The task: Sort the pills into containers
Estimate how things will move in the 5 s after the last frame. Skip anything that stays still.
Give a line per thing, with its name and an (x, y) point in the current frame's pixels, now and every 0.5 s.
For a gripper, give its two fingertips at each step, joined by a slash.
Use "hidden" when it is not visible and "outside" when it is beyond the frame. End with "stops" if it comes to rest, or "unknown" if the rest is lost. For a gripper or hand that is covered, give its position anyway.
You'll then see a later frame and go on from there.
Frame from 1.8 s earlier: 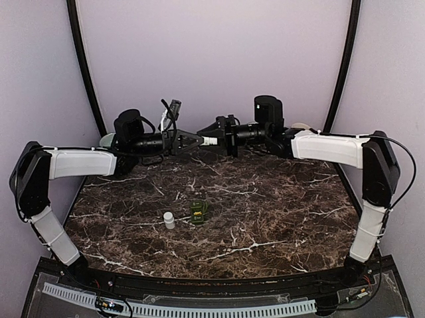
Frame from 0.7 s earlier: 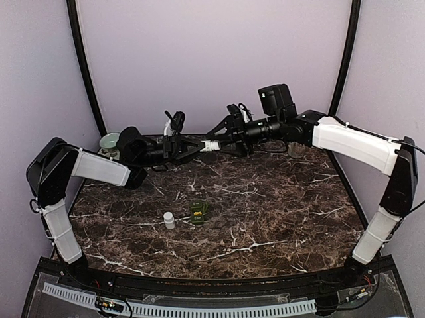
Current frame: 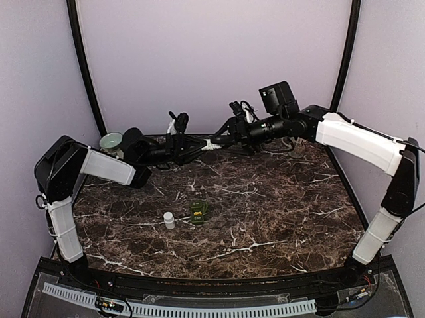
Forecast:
small white pill bottle: (212, 144) (213, 143) (213, 143) (214, 143) (215, 142) (215, 142) (215, 142) (215, 141) (214, 137) (215, 131) (215, 127)
robot's left gripper: (207, 147)/(205, 144) (209, 147)/(207, 142) (211, 148)/(207, 142) (212, 146)/(208, 140) (214, 146)/(210, 140) (214, 146)/(210, 140) (214, 147)/(210, 140) (214, 146)/(210, 140) (214, 141)/(210, 135) (215, 135)/(211, 129) (217, 133)/(214, 128)
robot's right gripper: (211, 141)/(223, 149) (221, 137)/(233, 140) (223, 139)/(234, 138) (221, 140)/(231, 139) (217, 146)/(227, 144) (217, 144)/(226, 142) (218, 144)/(224, 143) (218, 143)/(222, 143) (219, 138)/(222, 138) (218, 130)/(222, 131) (221, 128)/(223, 131)

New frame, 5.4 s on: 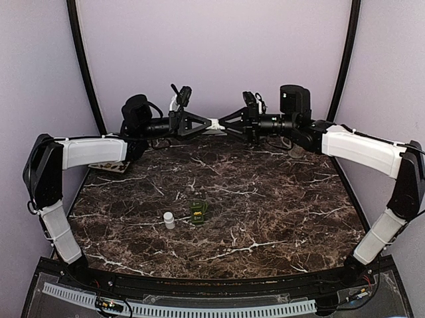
small white pill bottle: (215, 124) (213, 123) (211, 122) (213, 127) (213, 128) (212, 128) (214, 130) (217, 133) (217, 136) (216, 138) (216, 133)
robot's left gripper: (212, 127)/(211, 124) (209, 125)/(209, 124) (206, 123)/(207, 124) (210, 128)/(210, 129) (213, 132)/(211, 132) (210, 132)/(208, 132) (210, 131)/(208, 131) (215, 136)/(212, 136) (212, 138)/(210, 137) (213, 141)/(210, 139) (213, 136)/(209, 133)
robot's right gripper: (219, 124)/(220, 129) (217, 121)/(217, 128) (216, 119)/(215, 126) (217, 124)/(218, 131) (218, 127)/(221, 133) (215, 125)/(216, 132) (209, 121)/(211, 134) (205, 125)/(210, 141) (213, 126)/(221, 141) (215, 131)/(226, 144) (229, 120)/(241, 130)

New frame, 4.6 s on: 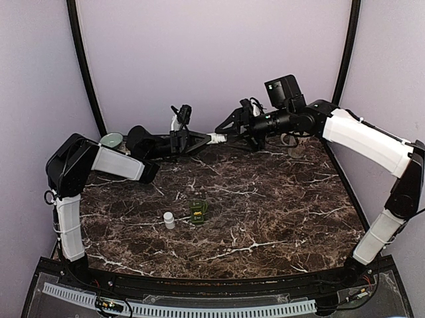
small white pill bottle: (216, 138) (216, 131) (215, 125) (216, 123) (219, 129) (220, 130) (221, 130) (223, 130) stops
robot's left gripper: (213, 141)/(210, 139) (213, 135)/(209, 132) (212, 130)/(208, 126) (214, 128)/(210, 123) (217, 135)/(214, 128) (219, 135)/(215, 129) (221, 136)/(217, 129) (221, 135)/(217, 128) (224, 137)/(220, 130) stops
robot's right gripper: (216, 131)/(227, 144) (231, 121)/(243, 130) (232, 131)/(244, 129) (225, 127)/(233, 122) (226, 127)/(233, 122) (227, 131)/(235, 126) stops

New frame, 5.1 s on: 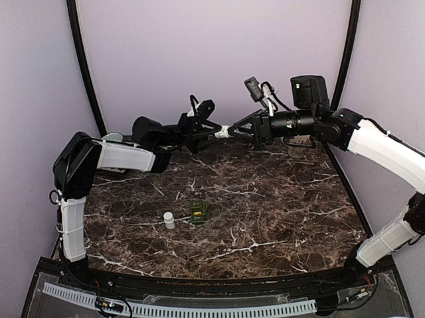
small white pill bottle: (224, 132) (225, 131) (226, 127) (228, 119) (226, 111) (224, 111) (224, 119) (236, 134) (236, 135) (227, 134) (227, 139)
robot's left gripper: (224, 137)/(220, 130) (225, 136)/(220, 129) (226, 131)/(222, 125) (229, 123)/(226, 118) (225, 116)/(223, 113) (221, 114)/(221, 114) (220, 123)/(223, 126) (231, 135)/(233, 138) (230, 138)/(231, 139) (221, 136)/(220, 135) (224, 145)/(222, 142)
robot's right gripper: (229, 131)/(234, 127) (230, 131)/(233, 128) (230, 126)/(233, 124) (232, 118)/(235, 118) (227, 109)/(230, 112) (225, 106)/(226, 111) (225, 115)/(226, 122) (221, 117)/(223, 129) (225, 115)/(229, 128) (236, 118)/(245, 127) (238, 123)/(247, 130)

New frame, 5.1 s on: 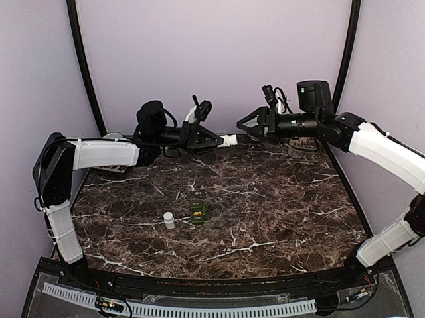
robot's left gripper: (224, 145)/(222, 142) (225, 145)/(224, 141) (226, 145)/(224, 142) (226, 144)/(224, 141) (223, 142)/(219, 136) (211, 130)/(212, 129) (214, 145)/(222, 155) (208, 138)/(218, 153) (214, 138)/(221, 153) (218, 141)/(222, 152) (217, 143)/(220, 150)
robot's right gripper: (237, 125)/(247, 132) (229, 136)/(239, 142) (225, 136)/(233, 141) (227, 140)/(230, 142) (227, 140)/(231, 142) (228, 141)/(232, 144) (228, 135)/(231, 139) (225, 140)/(228, 144) (222, 142)/(225, 146) stops

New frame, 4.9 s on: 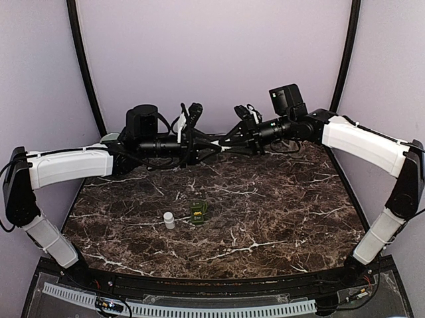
small white pill bottle: (220, 144) (220, 145) (220, 146) (221, 145) (222, 144) (231, 147) (250, 167) (268, 187) (267, 190) (267, 193) (267, 193)
robot's left gripper: (217, 143)/(220, 150) (217, 143)/(220, 150) (218, 144)/(220, 151) (218, 144)/(220, 150) (216, 142)/(222, 154) (199, 143)/(211, 154) (175, 148)/(191, 157) (168, 159)/(187, 167) (164, 163)/(185, 171) (163, 165)/(184, 172) (163, 171)/(183, 177)
robot's right gripper: (221, 143)/(224, 148) (220, 144)/(223, 149) (220, 145)/(223, 150) (221, 145)/(223, 150) (222, 144)/(225, 149) (229, 146)/(234, 148) (257, 177)/(263, 175) (267, 188)/(272, 186) (266, 194)/(272, 191) (263, 196)/(274, 191) (260, 176)/(272, 171)

